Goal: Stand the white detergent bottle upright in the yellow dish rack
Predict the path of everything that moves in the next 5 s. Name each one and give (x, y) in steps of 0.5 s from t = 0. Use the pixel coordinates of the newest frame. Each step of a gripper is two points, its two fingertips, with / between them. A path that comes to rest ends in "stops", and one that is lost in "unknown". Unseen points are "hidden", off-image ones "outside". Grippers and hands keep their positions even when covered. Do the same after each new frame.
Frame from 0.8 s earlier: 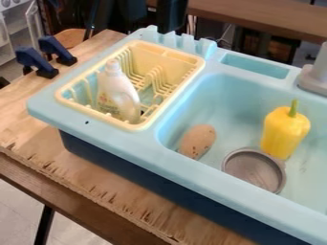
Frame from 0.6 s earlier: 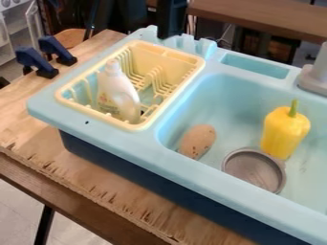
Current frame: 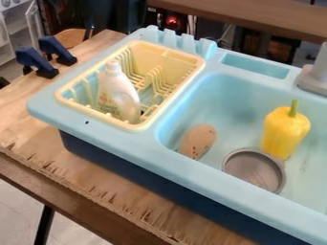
white detergent bottle: (118, 97) (118, 97) (118, 97) (116, 97) (119, 93) (129, 84) (133, 80) (132, 81) (136, 80) stops
black robot gripper: (98, 16)/(130, 30) (95, 43)/(122, 56) (104, 56)/(129, 68) (108, 63)/(123, 70) (110, 58)/(123, 63) (120, 49)/(133, 53) (127, 45)/(139, 49) (129, 44)/(141, 48) (135, 43)/(147, 48) (129, 40)/(152, 51) (131, 21)/(160, 34)

